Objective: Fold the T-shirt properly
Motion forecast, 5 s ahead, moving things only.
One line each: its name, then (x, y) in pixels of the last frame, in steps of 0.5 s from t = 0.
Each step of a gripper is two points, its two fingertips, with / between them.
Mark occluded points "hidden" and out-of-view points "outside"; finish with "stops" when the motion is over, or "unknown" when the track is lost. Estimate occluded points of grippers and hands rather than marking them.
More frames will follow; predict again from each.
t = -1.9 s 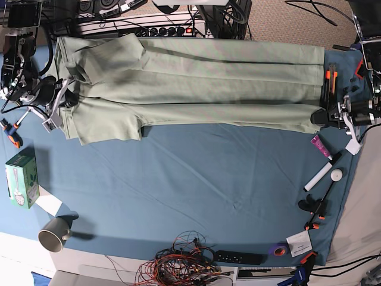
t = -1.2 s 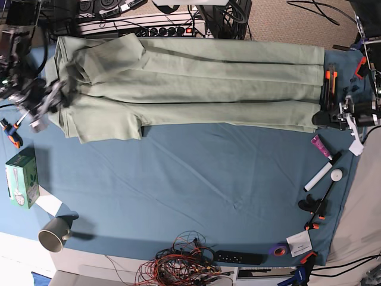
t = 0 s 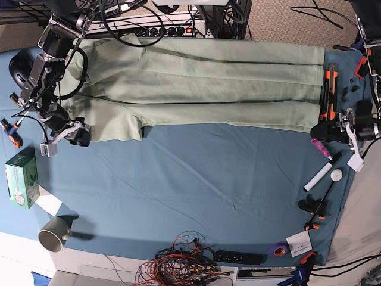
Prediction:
robot's left gripper: (318, 142)/(313, 140) (318, 141)/(313, 139) (318, 142)/(313, 140) (325, 141)/(318, 138) (319, 108)/(312, 101) (314, 101)/(304, 95) (332, 106)/(321, 102) (319, 103)/(309, 98) (328, 102)/(318, 97) (334, 87)/(324, 86) (321, 94)/(310, 95)
robot's right gripper: (91, 136)/(84, 135) (87, 133)/(87, 133) (103, 78)/(103, 79) (107, 70)/(92, 78) (81, 88)/(65, 95) (84, 87)/(68, 93) stops

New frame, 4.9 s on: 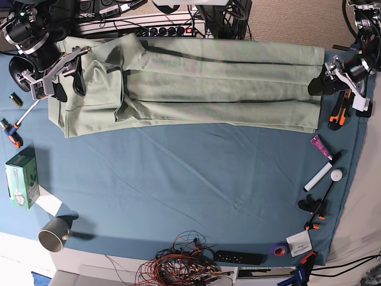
light green T-shirt: (180, 84) (180, 84) (180, 84) (180, 84) (168, 83) (142, 83) (137, 83) (132, 83) stops
robot's left gripper: (323, 93)/(312, 94) (311, 97)/(301, 99) (307, 104)/(298, 107) (299, 102)/(298, 102) (269, 109)/(268, 109) (172, 106)/(171, 105) (142, 99)/(142, 98) (143, 106)/(142, 105) (131, 95)/(121, 78) (173, 115)/(173, 115) (185, 107)/(185, 107)
robot's right gripper: (85, 87)/(69, 93) (85, 87)/(69, 93) (85, 87)/(69, 93) (85, 87)/(69, 93) (77, 86)/(61, 92) (67, 88)/(50, 92) stops

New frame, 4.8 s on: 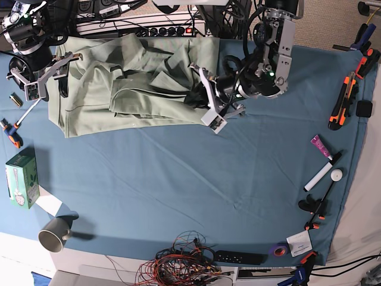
robot's left gripper: (188, 107)/(187, 106) (183, 109)/(183, 108) (197, 115)/(196, 114) (149, 66)/(149, 65) (134, 55)/(134, 54) (153, 126)/(143, 106) (139, 113)/(133, 95) (125, 118)/(120, 99) (124, 123)/(119, 104) (132, 116)/(127, 103) (126, 117)/(126, 117)

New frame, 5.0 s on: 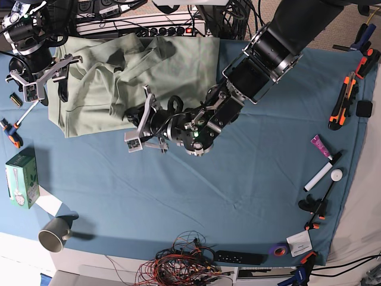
robot's left gripper: (126, 117)/(126, 117) (131, 129)/(130, 129) (133, 126)/(127, 112) (162, 145)/(162, 145) (179, 97)/(178, 97) (165, 80)/(165, 80) (114, 41)/(114, 40) (120, 38)/(120, 38) (122, 39)/(122, 38) stops
robot's right gripper: (67, 93)/(50, 97) (67, 93)/(50, 97) (67, 93)/(50, 97) (59, 93)/(58, 93) (64, 80)/(63, 80) (60, 80)/(60, 80) (59, 82)/(58, 82) (37, 94)/(24, 93) (56, 96)/(43, 94) (64, 90)/(53, 87) (72, 97)/(66, 95)

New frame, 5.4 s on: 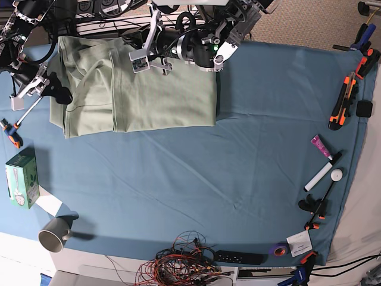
light green T-shirt: (132, 85) (136, 84) (139, 84) (142, 84) (157, 84) (166, 83) (171, 83) (173, 83) (175, 82) stops
robot's left gripper: (123, 39)/(123, 38) (123, 40)/(123, 39) (123, 40)/(123, 39) (149, 58)/(149, 57) (208, 66)/(207, 66) (210, 66)/(209, 66) (210, 66)/(209, 66) (208, 74)/(202, 64) (208, 75)/(203, 66) (238, 107)/(231, 97) (242, 104)/(235, 94)
robot's right gripper: (73, 96)/(66, 94) (92, 88)/(84, 87) (90, 86)/(90, 86) (93, 101)/(92, 101) (145, 94)/(144, 95) (192, 75)/(191, 76) (213, 80)/(211, 81) (228, 82)/(219, 91) (232, 78)/(225, 86) (229, 77)/(219, 85) (228, 77)/(218, 86)

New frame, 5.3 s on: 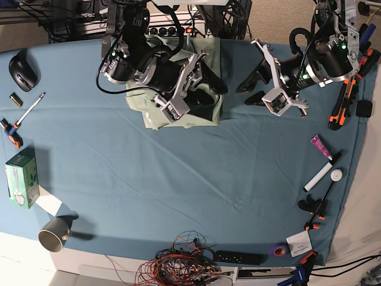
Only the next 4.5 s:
light green T-shirt: (176, 82) (176, 82) (176, 82) (176, 82) (176, 82) (176, 82) (176, 82) (180, 93) (184, 111) (187, 120)
robot's left gripper: (245, 103)/(238, 93) (247, 101)/(240, 91) (243, 90)/(227, 74) (231, 64)/(213, 50) (211, 59)/(194, 47) (230, 67)/(212, 55) (217, 58)/(209, 53) (223, 106)/(222, 105) (208, 145)/(207, 144) (212, 165)/(211, 164)
robot's right gripper: (223, 83)/(212, 94) (178, 108)/(167, 116) (87, 126)/(85, 127) (129, 131)/(117, 134) (157, 122)/(146, 127) (155, 124)/(152, 125) (154, 125)/(153, 125) (134, 94)/(134, 95) (141, 59)/(140, 59) (145, 67)/(145, 67)

